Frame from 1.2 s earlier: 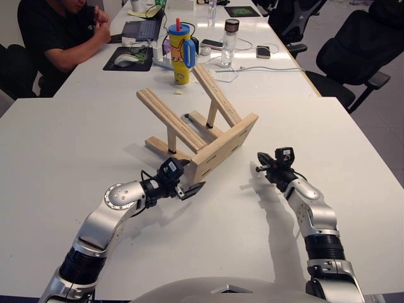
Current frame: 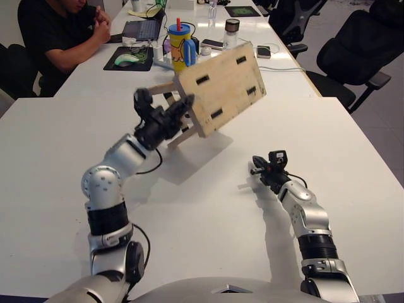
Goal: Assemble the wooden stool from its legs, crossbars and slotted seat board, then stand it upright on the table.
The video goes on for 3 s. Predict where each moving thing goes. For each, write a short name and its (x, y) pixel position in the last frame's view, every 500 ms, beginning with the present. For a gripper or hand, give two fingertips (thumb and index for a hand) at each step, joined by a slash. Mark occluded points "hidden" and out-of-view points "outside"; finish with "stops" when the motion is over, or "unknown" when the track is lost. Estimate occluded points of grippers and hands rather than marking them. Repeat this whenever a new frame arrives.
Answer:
wooden stool: (204, 98) (194, 97) (184, 97) (174, 97) (166, 88) (158, 79) (157, 78)
left gripper: (188, 103)/(193, 95) (188, 123)/(190, 117) (188, 144)/(186, 138) (188, 164)/(183, 160) (173, 137)/(169, 134) (158, 110)/(155, 107) (159, 95)/(157, 92)
right gripper: (254, 160)/(253, 157) (250, 162)/(250, 158) (247, 163)/(247, 159) (243, 164)/(244, 160) (246, 148)/(246, 145) (248, 133)/(249, 129) (247, 117)/(247, 112)
human hand on the left: (97, 21)/(102, 18) (97, 20)/(102, 15) (97, 19)/(101, 13) (97, 18)/(101, 11) (93, 19)/(97, 12) (89, 20)/(92, 14) (90, 22)/(96, 17)
human hand on the right: (98, 6)/(95, 17) (98, 7)/(96, 17) (99, 8)/(96, 17) (100, 8)/(97, 16) (95, 8)/(92, 18) (91, 9)/(88, 19) (93, 13)/(88, 23)

